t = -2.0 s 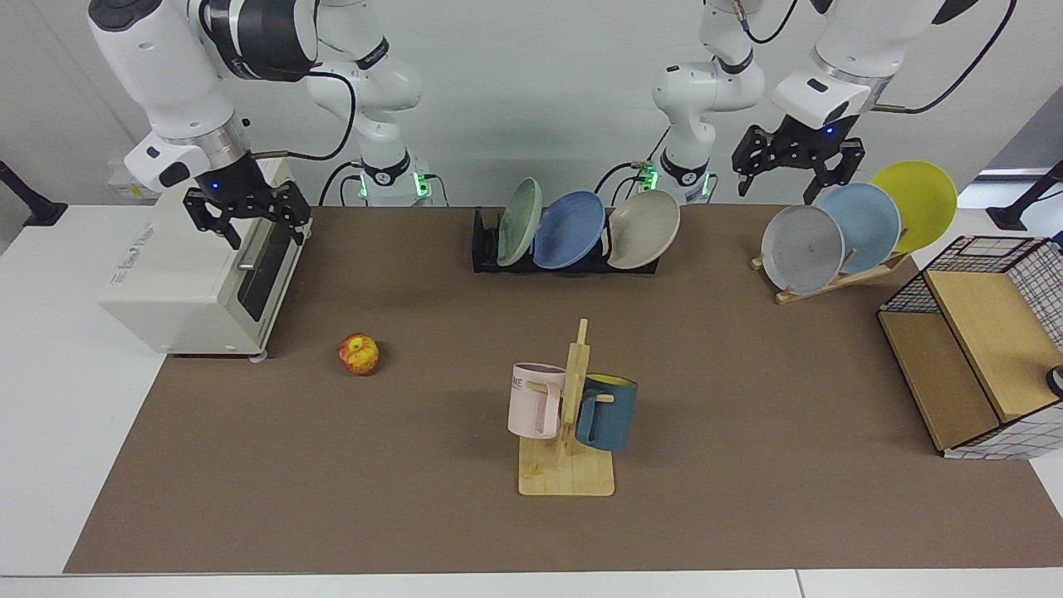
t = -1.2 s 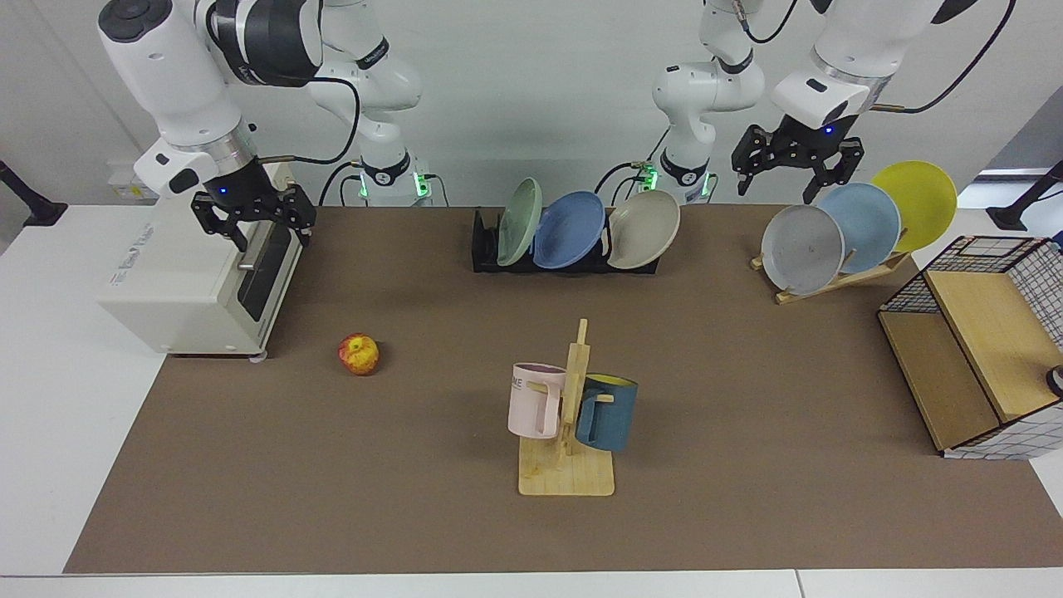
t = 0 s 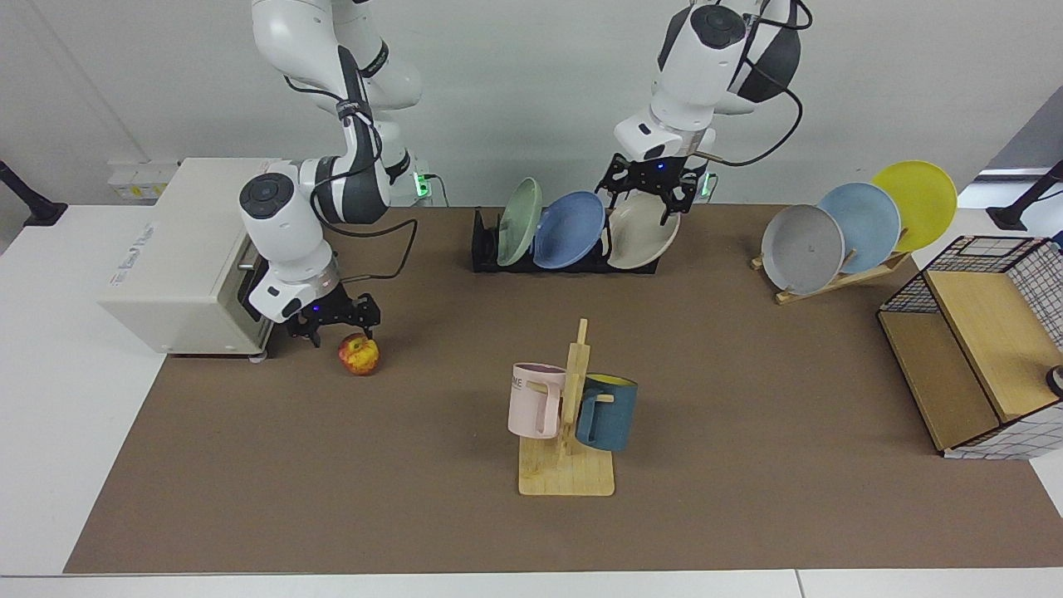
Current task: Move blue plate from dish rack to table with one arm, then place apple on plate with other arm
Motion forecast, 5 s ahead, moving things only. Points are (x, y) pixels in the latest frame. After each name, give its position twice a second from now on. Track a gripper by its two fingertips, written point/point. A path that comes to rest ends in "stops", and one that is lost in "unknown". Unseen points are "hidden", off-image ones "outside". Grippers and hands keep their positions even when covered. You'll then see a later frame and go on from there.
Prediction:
red-yellow apple: (357, 354) (357, 354) (357, 354) (354, 357) (346, 358) (337, 350) (339, 343) (351, 340) (357, 337) (357, 337) (384, 331)
blue plate: (568, 229) (568, 229) (568, 229) (567, 229) (577, 234) (594, 261) (591, 299) (585, 316) (576, 320) (554, 327) (548, 330)
robot's left gripper: (615, 207)/(662, 222) (591, 211)/(633, 226) (575, 214)/(613, 228) (580, 219)/(599, 225) (602, 225)/(606, 226) (632, 250)/(636, 251) (622, 306)/(626, 308) (621, 314)/(625, 315) (611, 320)/(614, 322) (587, 326)/(595, 329) (588, 325)/(611, 335)
robot's right gripper: (320, 344)/(368, 337) (330, 351)/(376, 345) (333, 360)/(378, 354) (339, 366)/(377, 361) (331, 369)/(369, 363) (322, 358)/(362, 352) (323, 353)/(364, 346) (342, 348)/(382, 341) (341, 347)/(382, 340) (341, 346)/(382, 339) (349, 343)/(389, 338)

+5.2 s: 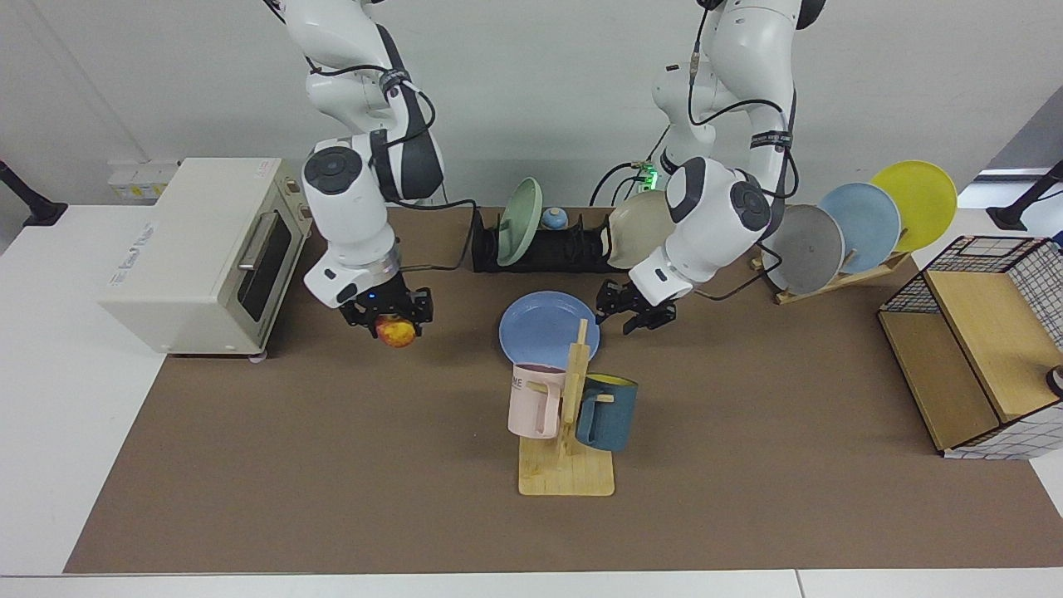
red-yellow apple: (395, 329) (480, 310) (536, 306) (544, 313) stops
robot's left gripper: (596, 322)/(622, 331) (637, 283)/(677, 294) (667, 225)/(722, 234) (689, 212)/(745, 220) (698, 211)/(755, 218) (720, 211)/(778, 216) (736, 196)/(795, 201) (736, 200)/(795, 206) (744, 201)/(803, 206) (754, 199)/(814, 203) (754, 198)/(814, 202)
robot's right gripper: (378, 336)/(417, 334) (464, 315)/(501, 317) (526, 309)/(560, 313) (528, 318)/(562, 321) (530, 324)/(564, 325) (525, 322)/(568, 324) (498, 322)/(543, 326) (389, 313)/(441, 311) (310, 264)/(365, 260) (291, 220)/(349, 215) (283, 206)/(342, 201)

